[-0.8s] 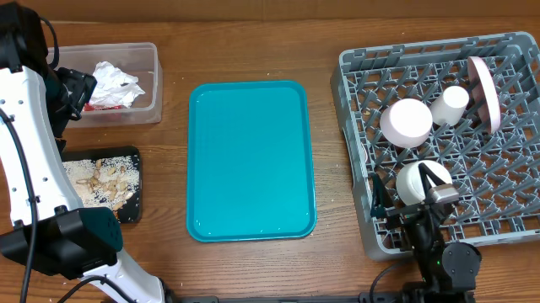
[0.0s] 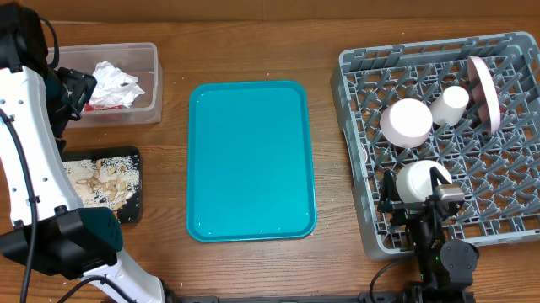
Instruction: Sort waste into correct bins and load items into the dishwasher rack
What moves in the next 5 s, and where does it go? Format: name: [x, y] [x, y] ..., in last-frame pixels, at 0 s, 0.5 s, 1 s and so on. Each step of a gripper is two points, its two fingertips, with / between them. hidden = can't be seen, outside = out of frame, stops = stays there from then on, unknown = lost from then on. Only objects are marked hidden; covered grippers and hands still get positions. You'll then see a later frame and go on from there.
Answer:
robot's left gripper: [65, 146]/[87, 102] [65, 146]/[87, 102] [68, 144]/[91, 100] [82, 167]/[110, 119] [118, 265]/[153, 223] [152, 166]/[195, 159] [148, 169]/[192, 169] [143, 179]/[187, 177] [139, 180]/[182, 176] stops

